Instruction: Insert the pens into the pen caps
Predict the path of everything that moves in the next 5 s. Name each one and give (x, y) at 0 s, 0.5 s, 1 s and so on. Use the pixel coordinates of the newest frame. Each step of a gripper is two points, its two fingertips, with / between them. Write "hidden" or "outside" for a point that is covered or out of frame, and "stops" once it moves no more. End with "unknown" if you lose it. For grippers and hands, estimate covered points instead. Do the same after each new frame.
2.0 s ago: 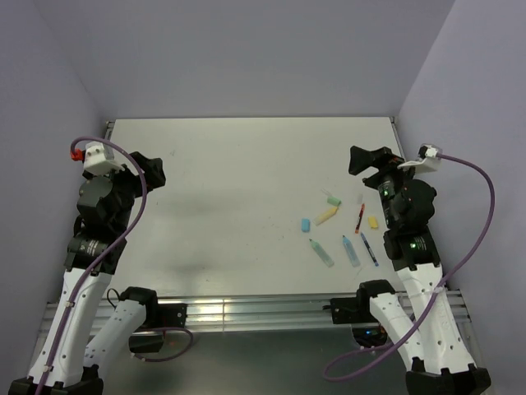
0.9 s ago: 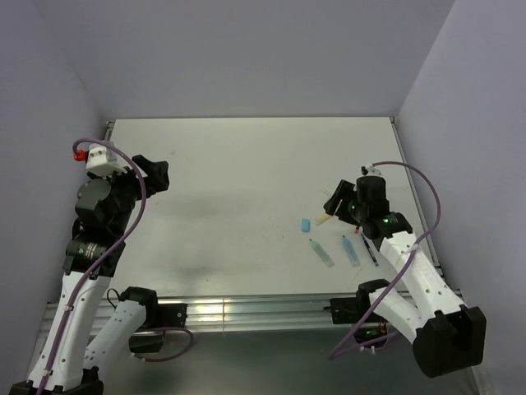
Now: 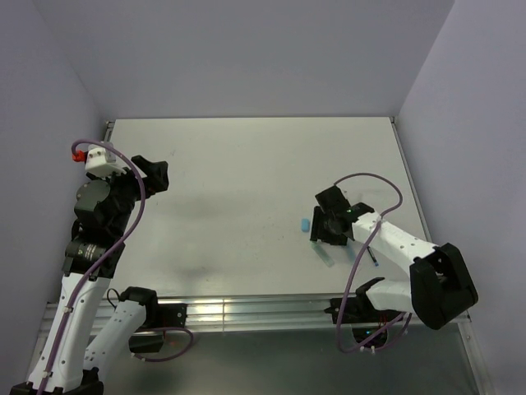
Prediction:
green highlighter pen: (322, 253) (322, 254) (319, 255) (311, 246) (284, 190) (250, 155) (228, 158) (219, 164) (216, 168) (209, 178) (201, 182)
robot's left gripper: (135, 170)/(164, 162) (135, 170)/(164, 162) (135, 170)/(165, 162) (139, 170)/(168, 162) (176, 167)/(197, 166) (210, 173)/(224, 176) (221, 171)/(233, 174) (223, 170)/(231, 171) (225, 171)/(227, 172) (215, 182)/(217, 182) (206, 187)/(209, 187)
robot's right gripper: (314, 240)/(330, 242) (311, 243)/(327, 245) (312, 249)/(322, 249) (311, 249)/(317, 249) (288, 189)/(294, 190) (242, 147)/(248, 148) (222, 150)/(228, 152) (215, 156)/(222, 157) (212, 157)/(222, 159) (277, 147)/(293, 152) (341, 181)/(355, 189)

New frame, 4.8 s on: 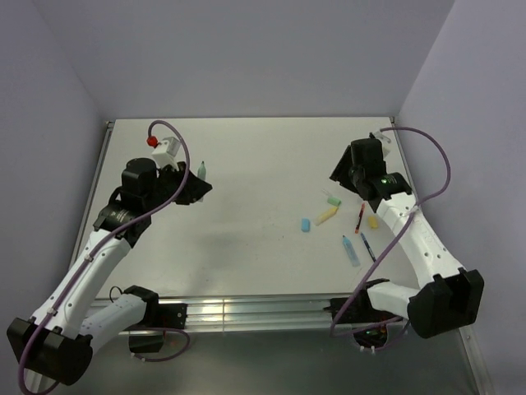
robot's right gripper: (334, 173)/(349, 181) (341, 192)/(352, 196) (342, 192)/(352, 194) (341, 194)/(350, 196) (341, 195)/(349, 197) (341, 203)/(347, 204) (336, 201)/(341, 203) (336, 197)/(341, 199) (327, 194)/(336, 197) (329, 199)/(337, 201) (329, 201)/(334, 202)

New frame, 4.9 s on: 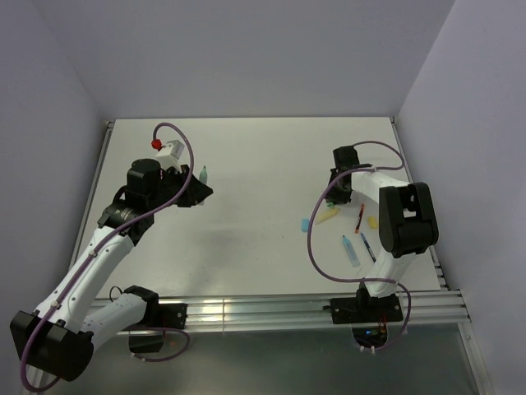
green highlighter pen: (202, 186) (213, 182) (250, 169) (262, 168) (265, 170) (265, 170) (264, 168) (260, 168) (256, 172) (253, 175) (252, 177)
green pen cap: (332, 203) (321, 175) (299, 140) (288, 134) (280, 134) (276, 137) (273, 140) (266, 145) (261, 149) (258, 153) (259, 155)
robot's left gripper: (208, 190)/(211, 190) (215, 193)/(218, 193) (260, 171)/(261, 172) (277, 173)/(278, 174) (277, 177)/(277, 178) (274, 175)/(275, 176) (274, 174)/(274, 175) (270, 172)/(270, 173) (266, 177)/(266, 178) (263, 178)/(263, 180) (263, 181)/(263, 183)
robot's right gripper: (329, 201)/(334, 202) (324, 185)/(329, 187) (295, 131)/(298, 133) (279, 128)/(280, 129) (277, 130)/(278, 130) (275, 132)/(277, 133) (270, 137)/(272, 137) (261, 143)/(264, 143) (257, 149)/(259, 148) (253, 152)/(256, 151) (254, 156)/(256, 155)

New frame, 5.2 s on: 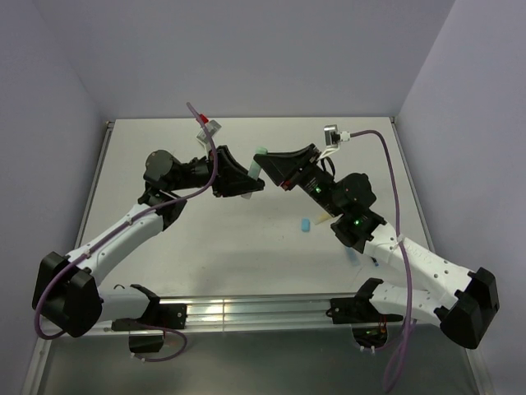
green highlighter pen: (252, 178) (251, 177) (251, 175) (245, 163) (201, 165) hidden hidden hidden (192, 186) stops
green pen cap: (260, 156) (261, 155) (261, 154) (255, 141) hidden hidden hidden hidden hidden hidden hidden
robot's left gripper: (263, 182)/(263, 184) (263, 181)/(262, 183) (262, 181)/(262, 183) (256, 166)/(258, 167) (199, 178)/(202, 178) (190, 188)/(194, 188) (189, 188)/(197, 188) (182, 168)/(197, 167) (193, 162)/(211, 161) (198, 171)/(215, 171) (200, 173)/(218, 174)
robot's right gripper: (254, 158)/(256, 156) (252, 158)/(254, 157) (251, 157)/(254, 156) (278, 141)/(294, 141) (300, 153)/(318, 156) (297, 169)/(315, 171) (299, 170)/(317, 172) (309, 170)/(328, 175) (327, 202)/(343, 211) (324, 208)/(338, 218) (324, 203)/(336, 212)

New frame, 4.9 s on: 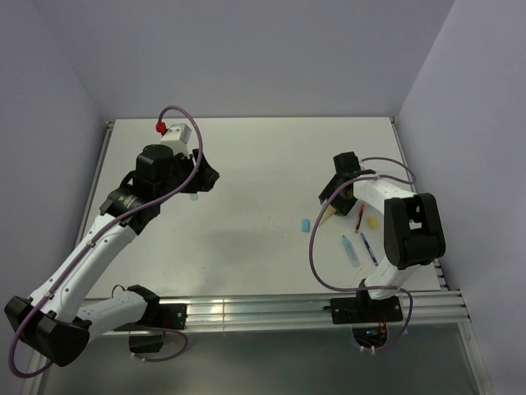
yellow highlighter pen: (327, 215) (326, 215) (326, 215) (328, 213) (305, 182) (266, 169) (244, 173) (237, 180) (231, 187) (226, 193) (222, 198)
robot's left gripper: (200, 173)/(218, 174) (201, 174)/(219, 174) (204, 175)/(220, 176) (223, 181)/(236, 183) (238, 186)/(250, 188) (241, 185)/(251, 188) (241, 185)/(251, 188) (244, 187)/(246, 187) (225, 195)/(228, 195) (224, 205)/(227, 205) (227, 208)/(229, 208)
robot's right gripper: (324, 203)/(336, 212) (326, 205)/(336, 212) (330, 208)/(334, 210) (331, 204)/(335, 206) (319, 169)/(324, 172) (261, 155)/(267, 157) (242, 162)/(248, 163) (238, 164)/(245, 165) (313, 160)/(327, 167) (366, 206)/(378, 215) (374, 214)/(386, 222)

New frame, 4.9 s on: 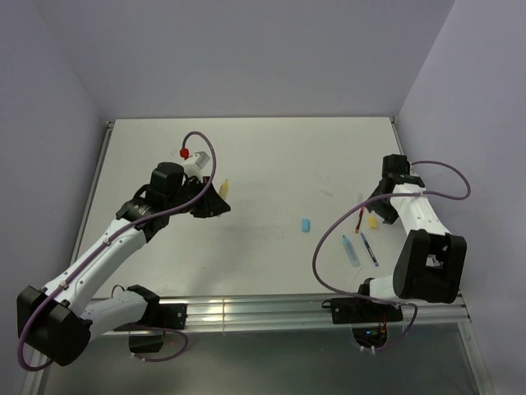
yellow highlighter pen: (222, 198) (223, 199) (223, 199) (224, 200) (224, 200) (224, 200) (226, 199) (241, 180) (257, 164) (265, 163) (265, 163)
yellow pen cap: (373, 222) (373, 222) (373, 222) (371, 222) (369, 222) (368, 221) (367, 198) (338, 158) (301, 136) (282, 134) (279, 136)
robot's left gripper: (226, 207)/(229, 207) (227, 208)/(230, 209) (227, 209)/(230, 209) (228, 209)/(231, 209) (228, 209)/(231, 209) (228, 209)/(231, 209) (228, 209)/(231, 210) (241, 193)/(243, 193) (271, 167)/(274, 168) (270, 172)/(273, 173) (271, 172)/(273, 173)
robot's right gripper: (372, 212)/(385, 221) (372, 213)/(385, 221) (370, 218)/(381, 225) (369, 219)/(376, 223) (366, 218)/(374, 223) (366, 219)/(372, 223) (369, 219)/(373, 222) (336, 144)/(341, 147) (286, 131)/(291, 132) (280, 126)/(285, 128) (275, 129)/(280, 131)

